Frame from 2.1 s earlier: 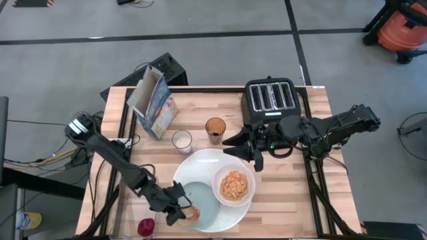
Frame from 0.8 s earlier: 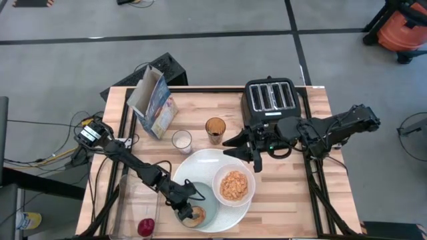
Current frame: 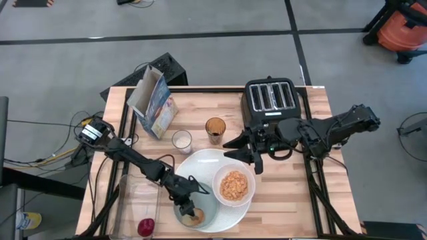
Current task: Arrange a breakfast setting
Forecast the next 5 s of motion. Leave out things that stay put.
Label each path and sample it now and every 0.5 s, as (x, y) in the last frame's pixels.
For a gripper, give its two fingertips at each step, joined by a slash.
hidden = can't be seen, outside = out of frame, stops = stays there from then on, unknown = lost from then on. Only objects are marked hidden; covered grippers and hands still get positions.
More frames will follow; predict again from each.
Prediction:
robot's left gripper: (192, 212)/(194, 216) (192, 205)/(194, 208) (194, 201)/(196, 205) (202, 202)/(203, 206) (212, 204)/(210, 207) (220, 206)/(217, 210) (231, 185)/(229, 193) (206, 171)/(205, 180) (173, 179)/(173, 188) (162, 186)/(162, 194) (155, 193)/(158, 200)
robot's right gripper: (226, 154)/(225, 146) (227, 156)/(226, 149) (243, 155)/(239, 148) (272, 148)/(266, 141) (296, 148)/(289, 138) (303, 160)/(295, 152) (295, 166)/(288, 158) (287, 171)/(281, 163) (285, 172)/(279, 164) (282, 174)/(277, 167) (281, 175)/(276, 168)

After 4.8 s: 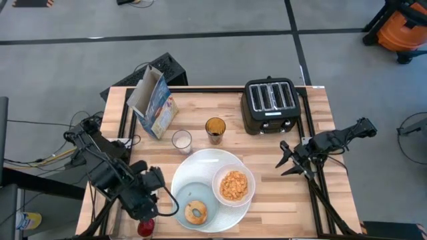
robot's left gripper: (157, 190)/(159, 198) (151, 197)/(154, 204) (133, 210)/(135, 218) (125, 222)/(127, 230) (126, 223)/(128, 230) (132, 221)/(135, 231) (136, 218)/(142, 236) (140, 215)/(148, 234) (144, 215)/(152, 233) (145, 217)/(153, 234) (147, 219)/(153, 232)

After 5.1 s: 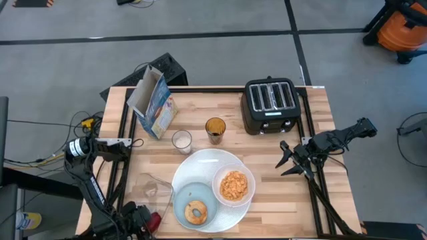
red apple: (151, 222) (149, 220) (151, 215) (167, 198) (179, 188) (188, 184) (191, 186) (192, 191) stops
robot's left gripper: (147, 219)/(153, 231) (144, 222)/(148, 234) (141, 213)/(144, 225) (161, 198)/(163, 210) (174, 182)/(178, 194) (184, 178)/(188, 191) (187, 182)/(191, 195) (187, 187)/(191, 199) (188, 189)/(192, 202) stops

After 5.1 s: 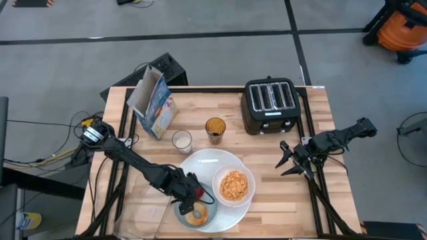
clear plastic container: (143, 208) (143, 208) (143, 208) (143, 208) (137, 207) stops
robot's left gripper: (188, 189)/(192, 202) (188, 184)/(192, 198) (178, 193)/(181, 207) (176, 191)/(180, 206) (167, 185)/(173, 200) (160, 186)/(167, 199) (180, 180)/(186, 195) (199, 162)/(203, 180) (204, 129)/(210, 148) (207, 96)/(214, 115) (203, 62)/(213, 79)
robot's right gripper: (281, 175)/(276, 168) (281, 175)/(276, 168) (281, 175)/(276, 168) (281, 175)/(276, 168) (281, 175)/(276, 168) (281, 175)/(276, 168) (281, 175)/(276, 168) (281, 175)/(276, 168) (281, 175)/(276, 168) (277, 169)/(273, 161) (304, 149)/(299, 139)

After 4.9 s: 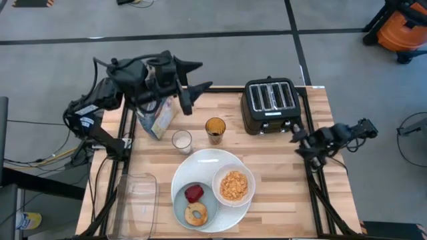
robot's left gripper: (203, 64)/(213, 82) (204, 59)/(213, 75) (207, 61)/(216, 76) (207, 66)/(216, 82) (207, 69)/(215, 83) (206, 72)/(215, 85) stops
robot's right gripper: (296, 150)/(290, 141) (329, 136)/(322, 126) (339, 125)/(332, 116) (299, 119)/(296, 110) (265, 124)/(265, 115) (232, 128)/(234, 120) (213, 139)/(215, 131) (207, 136)/(210, 128) (209, 135)/(211, 127) (209, 134)/(210, 130) (210, 132)/(210, 131)

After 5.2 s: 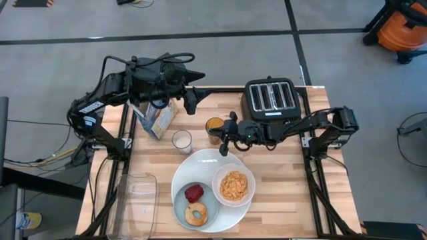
blue-handled spoon: (213, 133) (215, 129) (223, 118) (238, 116) (255, 132) (272, 158) (272, 176) (269, 187) (266, 187) (266, 185) (266, 183)
robot's right gripper: (210, 131)/(210, 131) (214, 124)/(214, 124) (227, 110)/(227, 110) (247, 104)/(247, 104) (263, 119)/(263, 119) (273, 142)/(273, 142) (272, 159)/(272, 159) (268, 169)/(268, 169) (265, 168)/(265, 168) (264, 165)/(264, 165) (264, 163)/(264, 163)

